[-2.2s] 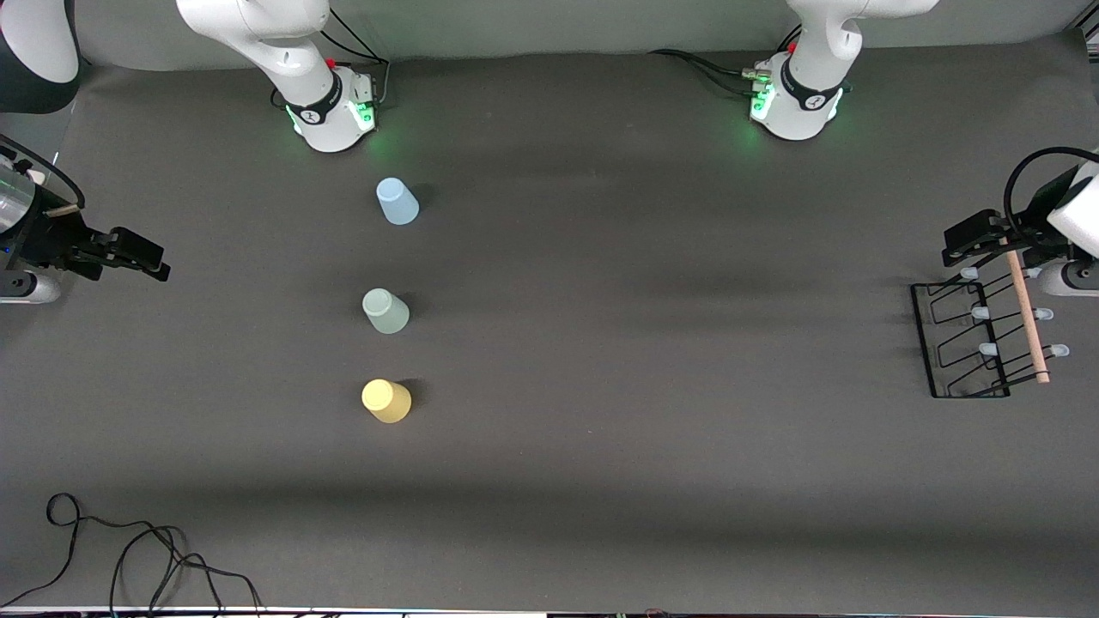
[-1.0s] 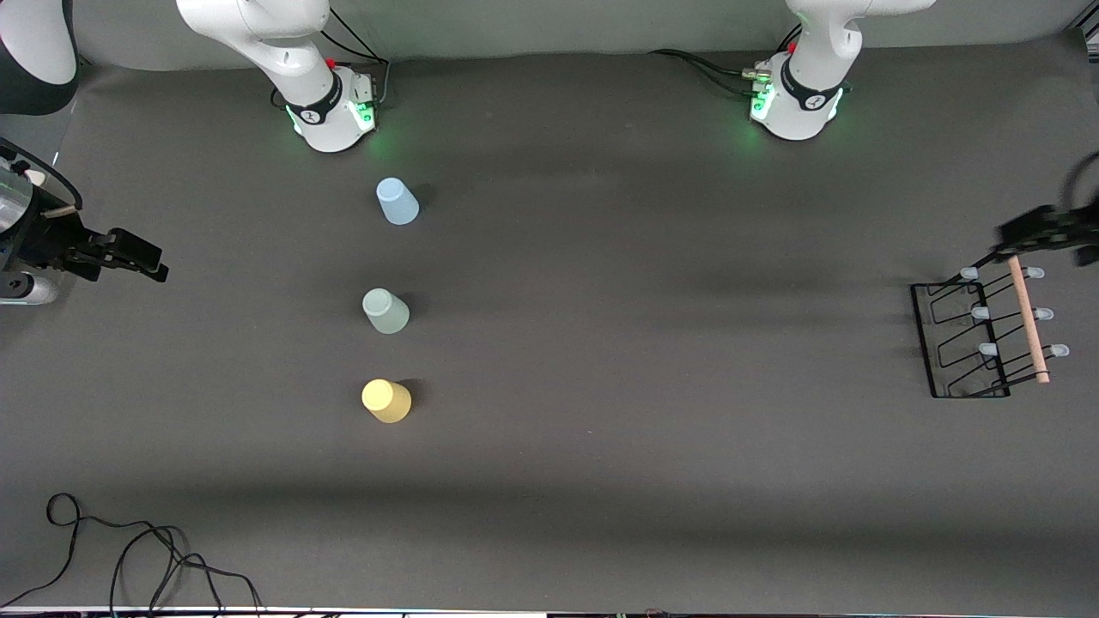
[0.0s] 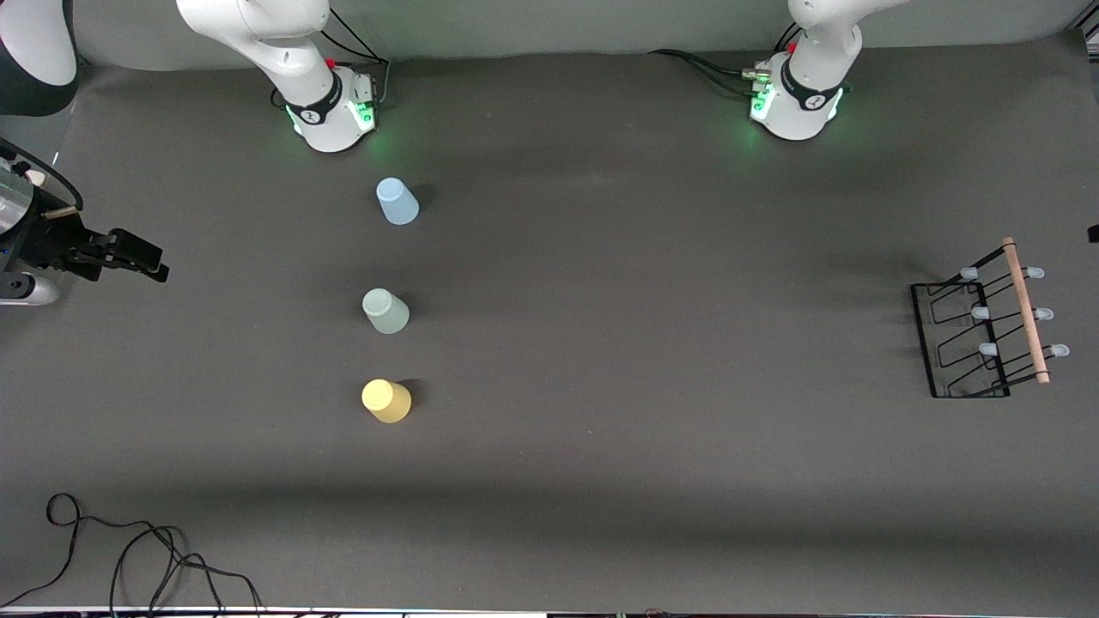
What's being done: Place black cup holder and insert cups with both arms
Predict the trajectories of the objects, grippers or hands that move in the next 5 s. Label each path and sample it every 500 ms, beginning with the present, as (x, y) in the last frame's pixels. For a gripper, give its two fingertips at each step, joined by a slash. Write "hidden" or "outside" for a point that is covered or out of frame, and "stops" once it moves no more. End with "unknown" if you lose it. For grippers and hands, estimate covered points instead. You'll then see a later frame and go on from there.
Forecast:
black wire cup holder with wooden handle: (986, 330) (986, 330) (986, 330) (987, 330) (1002, 328) (1059, 309) (910, 323) (746, 318) (648, 315) (553, 313) (551, 318)
robot's left gripper: (1096, 235)/outside (1033, 276)/(1096, 281) (1006, 296)/(1063, 301) (1008, 299)/(1032, 301) (1030, 300)/(1040, 300) outside (942, 286)/(954, 286) (744, 279)/(755, 278) (585, 260)/(594, 259) (543, 275)/(552, 274) (539, 291)/(547, 291)
robot's right gripper: (102, 275)/(164, 276) (102, 275)/(164, 276) (130, 276)/(191, 277) (220, 299)/(275, 303) (204, 280)/(261, 284) stops

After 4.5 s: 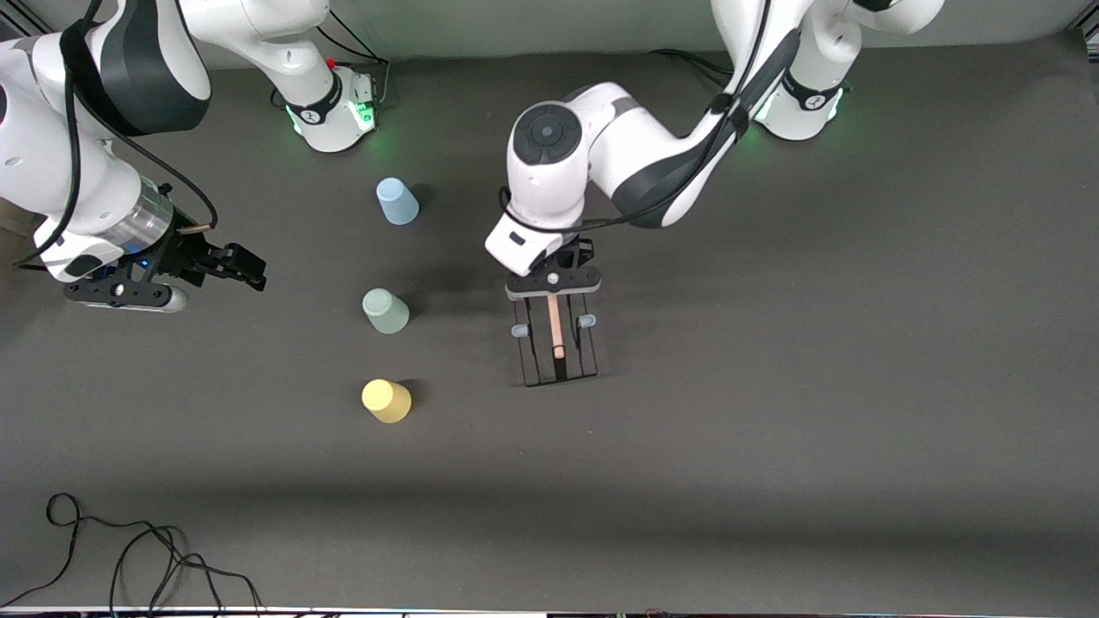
pale green cup: (385, 311) (385, 311) (385, 311) (385, 311) (385, 311) (385, 311) (385, 311) (382, 312) (375, 293) (424, 279) (487, 274)
robot's left gripper: (544, 274)/(553, 274) (539, 291)/(547, 290) (537, 297)/(545, 296) (518, 296)/(562, 292) (602, 273)/(665, 268) (781, 247)/(855, 246) (899, 240)/(975, 234) (950, 237)/(1028, 230) (951, 236)/(1030, 230) (966, 234)/(1046, 232) (968, 236)/(1048, 233)
robot's right gripper: (204, 281)/(261, 286) (204, 281)/(261, 286) (218, 278)/(274, 285) (255, 276)/(310, 283) (295, 288)/(346, 293) (334, 299)/(380, 302) (361, 309)/(402, 311) (370, 313)/(401, 315) (347, 290)/(381, 294) (420, 262)/(454, 269) (475, 266)/(509, 275)

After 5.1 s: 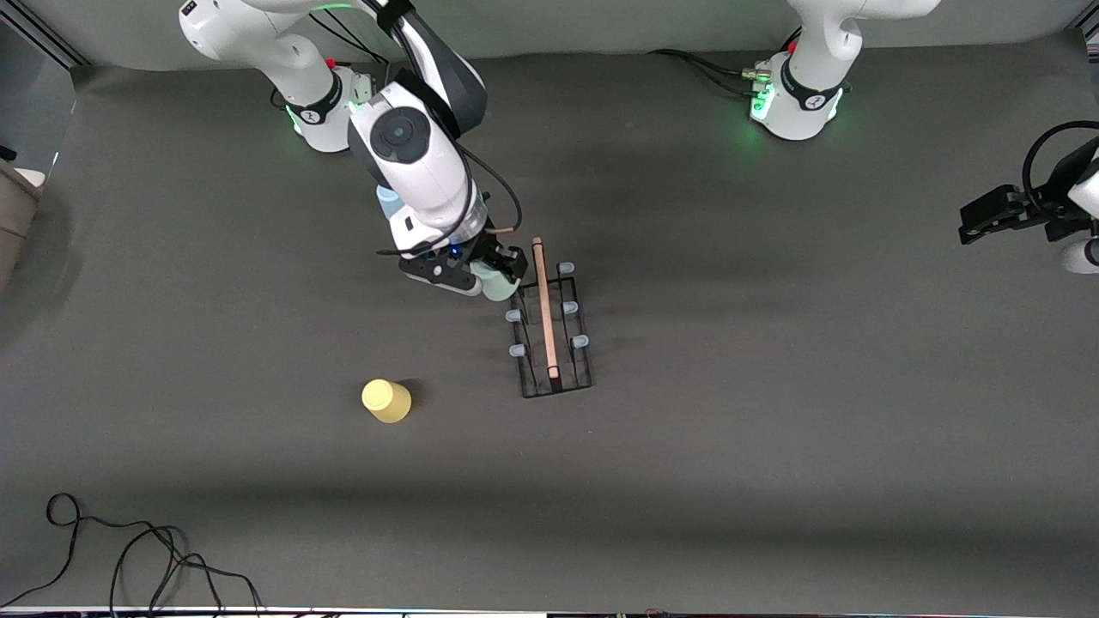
yellow cup: (386, 400) (386, 400) (386, 400) (386, 400) (386, 400) (386, 400) (386, 400) (386, 400) (385, 401) (400, 386) (452, 370)
robot's right gripper: (480, 270)/(514, 279) (488, 275)/(520, 284) (482, 280)/(526, 294) (403, 325)/(452, 333) (339, 362)/(389, 366) (341, 383)/(388, 386) (346, 390)/(392, 395) (355, 395)/(400, 401) (366, 400)/(397, 403) (370, 383)/(404, 388) (439, 359)/(473, 369)

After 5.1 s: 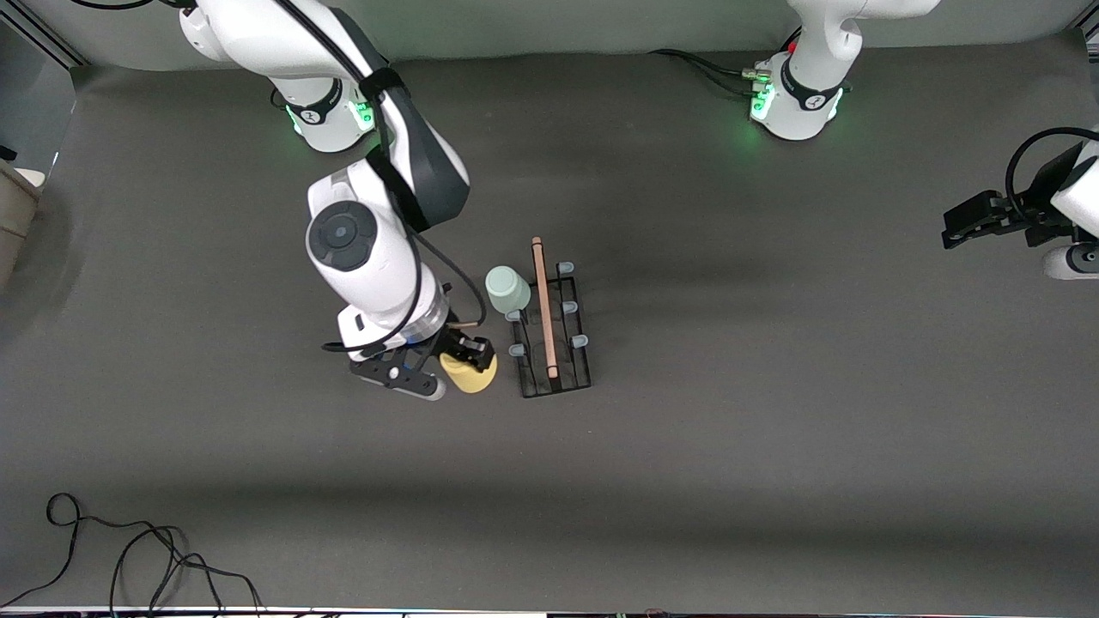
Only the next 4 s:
yellow cup: (467, 366) (495, 360) (522, 355) stops
robot's right gripper: (446, 357)/(481, 367) (489, 345)/(523, 355) (487, 351)/(531, 365) (404, 350)/(455, 361) (221, 299)/(280, 307) (132, 271)/(192, 282) (133, 272)/(193, 281) (103, 279)/(162, 286) (97, 270)/(161, 272)

